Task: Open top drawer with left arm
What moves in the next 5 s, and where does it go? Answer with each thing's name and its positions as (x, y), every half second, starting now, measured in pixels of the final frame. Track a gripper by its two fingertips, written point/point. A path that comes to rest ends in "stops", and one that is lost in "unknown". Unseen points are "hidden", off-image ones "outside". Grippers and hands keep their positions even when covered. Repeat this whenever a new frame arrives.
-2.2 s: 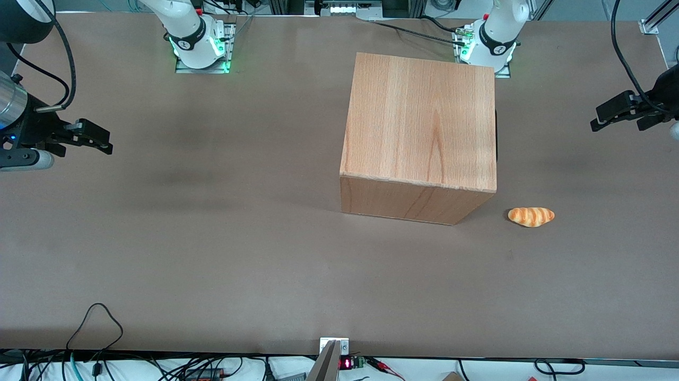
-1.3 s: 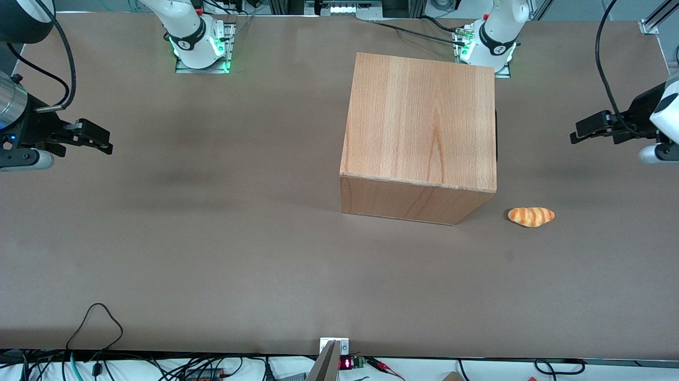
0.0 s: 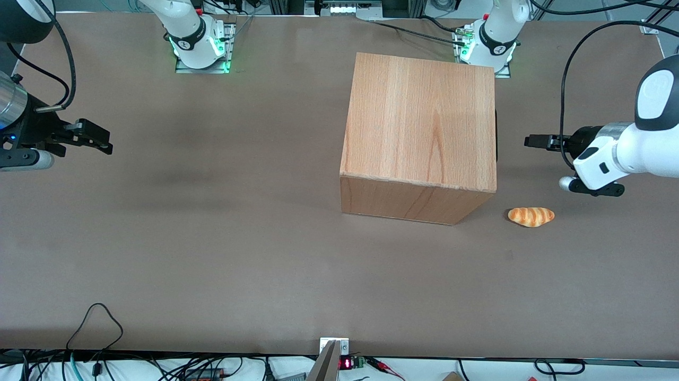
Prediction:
wooden top drawer with black handle: (435, 139) (435, 139) (435, 139) (435, 139) (435, 139) (435, 139) (435, 139) (436, 139) (442, 139) (462, 141) (484, 144)
right gripper: (525, 142)/(530, 139) (515, 138)/(520, 135) (506, 135)/(511, 132) (500, 130)/(504, 128) (493, 127)/(496, 125) (492, 130)/(495, 128) (494, 135)/(495, 134) (495, 137)/(496, 136) (501, 140)/(502, 139) (520, 145)/(523, 145) (544, 151)/(546, 150)

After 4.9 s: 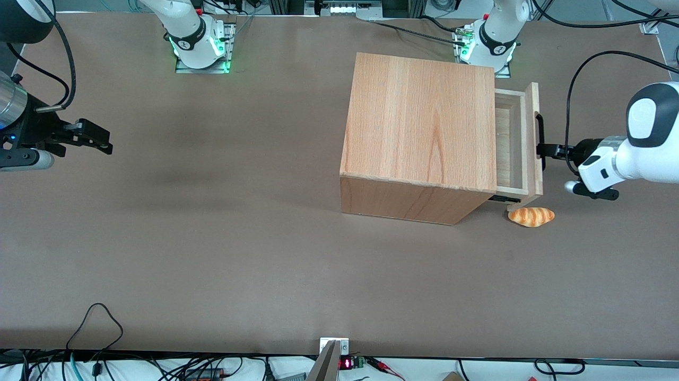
wooden top drawer with black handle: (478, 143) (501, 146) (531, 149) (538, 150) stops
right gripper: (538, 150)/(540, 149) (563, 154)/(565, 154) (596, 159)/(598, 159) (604, 158)/(606, 158) (604, 158)/(606, 158) (605, 157)/(607, 156) (612, 154)/(620, 150) (614, 146)/(627, 138) (587, 135)/(595, 124) (585, 130)/(590, 116) (591, 126)/(595, 111)

